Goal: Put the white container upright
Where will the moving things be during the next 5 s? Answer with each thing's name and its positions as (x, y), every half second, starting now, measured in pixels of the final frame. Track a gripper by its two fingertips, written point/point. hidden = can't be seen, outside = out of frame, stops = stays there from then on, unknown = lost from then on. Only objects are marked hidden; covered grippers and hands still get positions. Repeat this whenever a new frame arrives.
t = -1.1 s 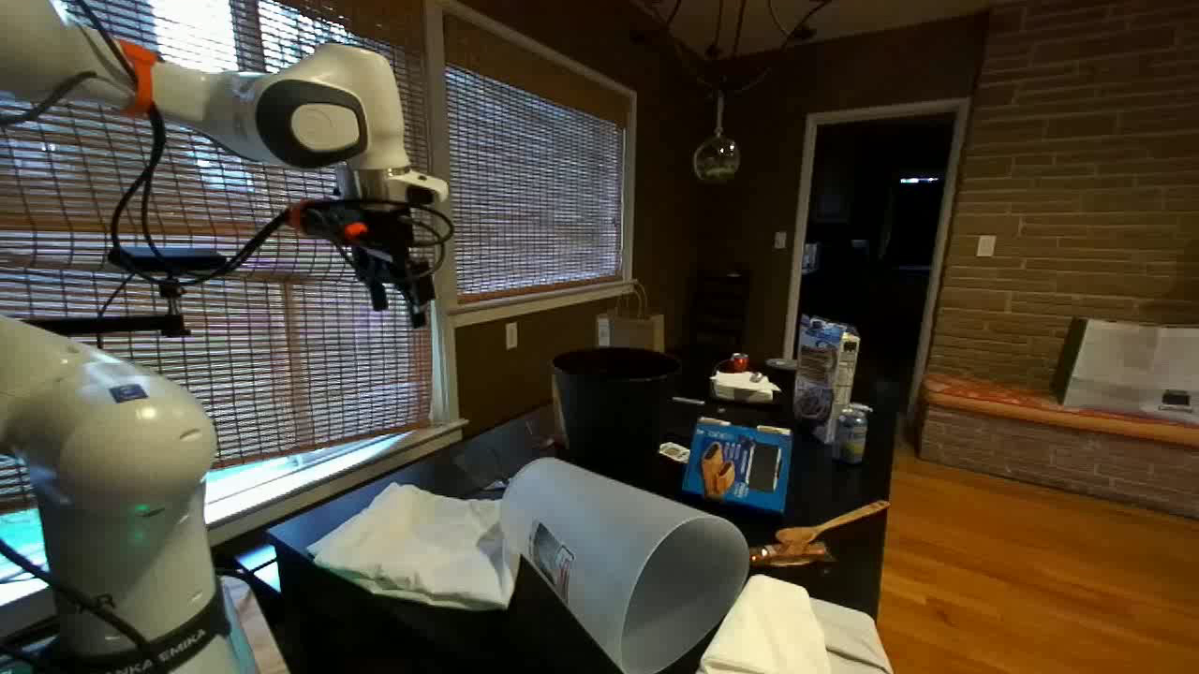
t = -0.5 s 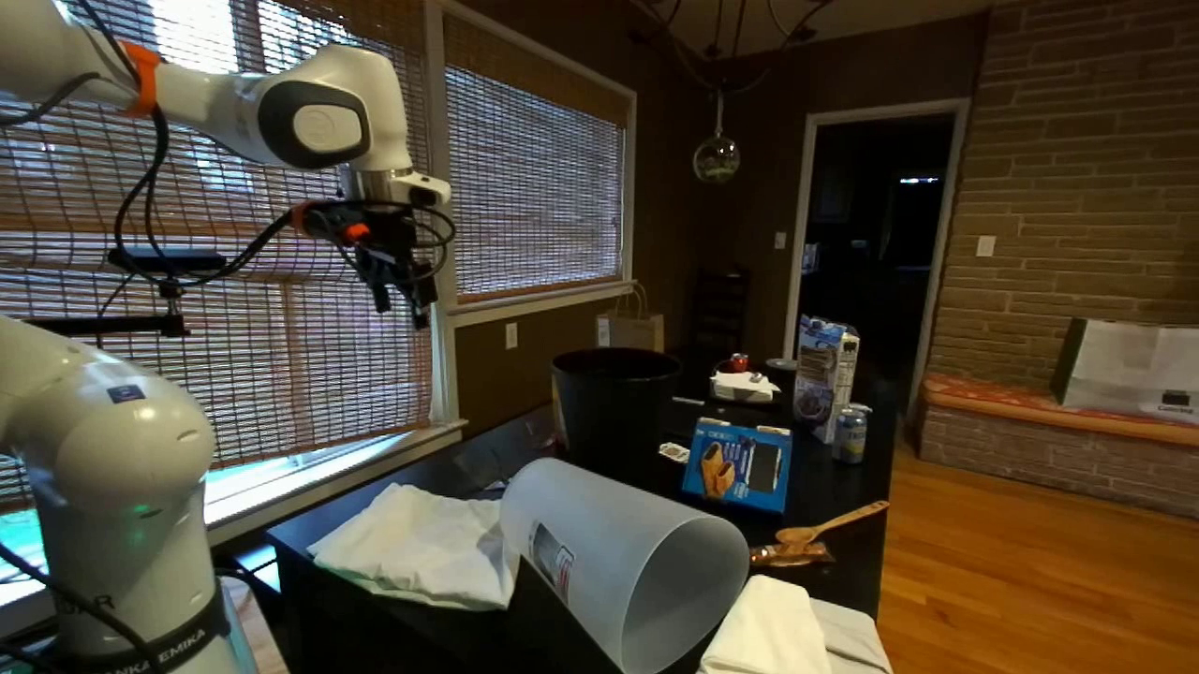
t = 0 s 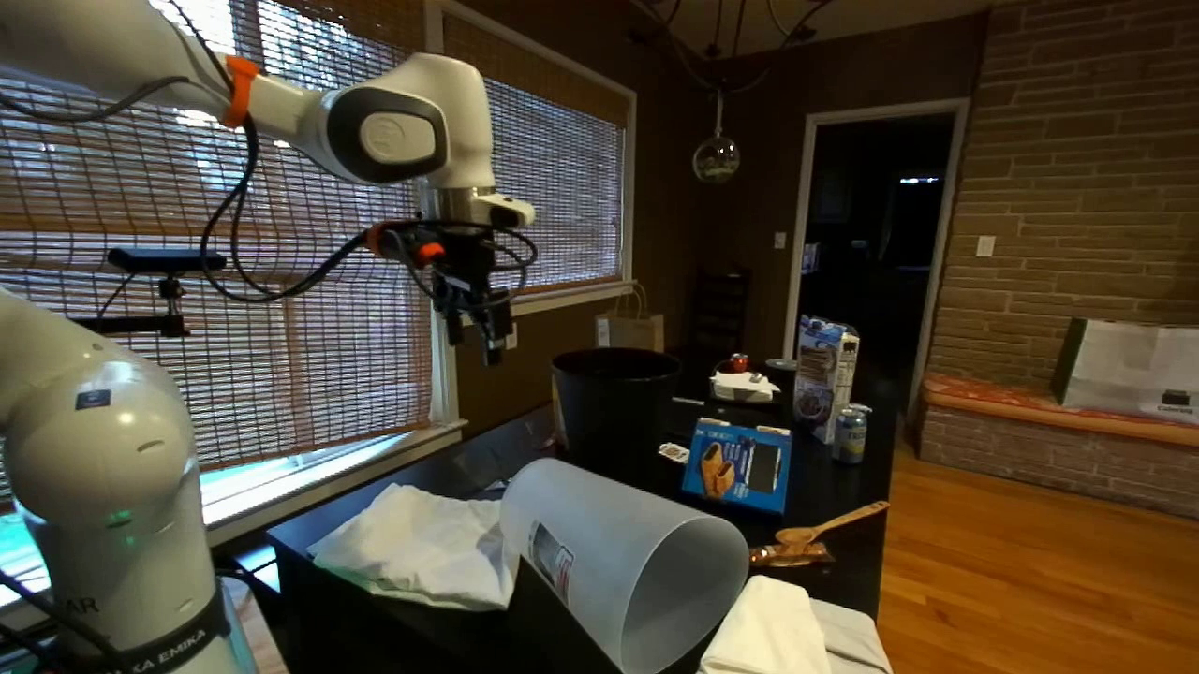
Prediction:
translucent white plastic container: (616, 558) (616, 558) (616, 558) (616, 558) (616, 558) (616, 558) (616, 558) (616, 558) (616, 556) (616, 545) (622, 529)
gripper: (495, 363)/(461, 345) (569, 398)/(523, 378) (632, 432)/(578, 414) (622, 444)/(570, 422) (635, 499)/(582, 457) (643, 551)/(601, 491) (658, 564)/(623, 500) (671, 559)/(644, 505) (660, 536)/(651, 514) (649, 508)/(645, 496) (649, 476)/(644, 467)

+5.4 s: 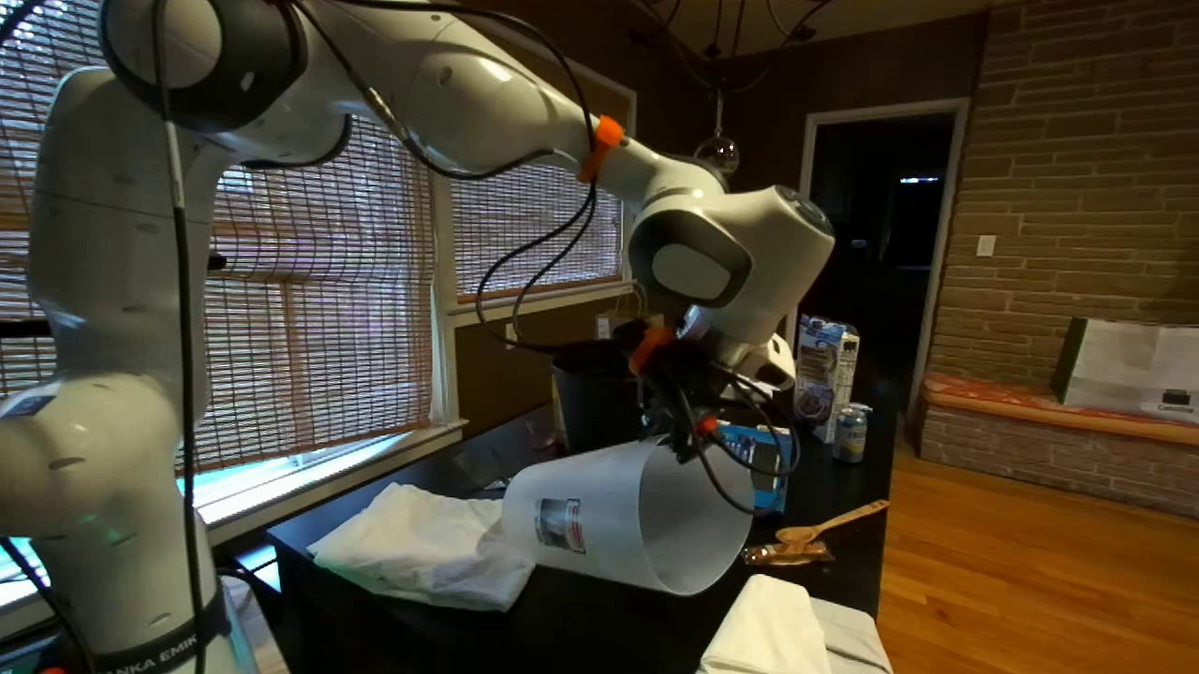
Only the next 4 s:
translucent white plastic container: (628, 517) (642, 503) (651, 499) (667, 501) (689, 511) (687, 521) (678, 526) stops
gripper: (652, 452)/(645, 444) (658, 429)/(650, 423) (654, 416)/(644, 412) (654, 408)/(644, 406) (650, 415)/(640, 414) (634, 436)/(623, 436) (646, 427)/(607, 425) (680, 344)/(618, 349) (702, 263)/(639, 273)

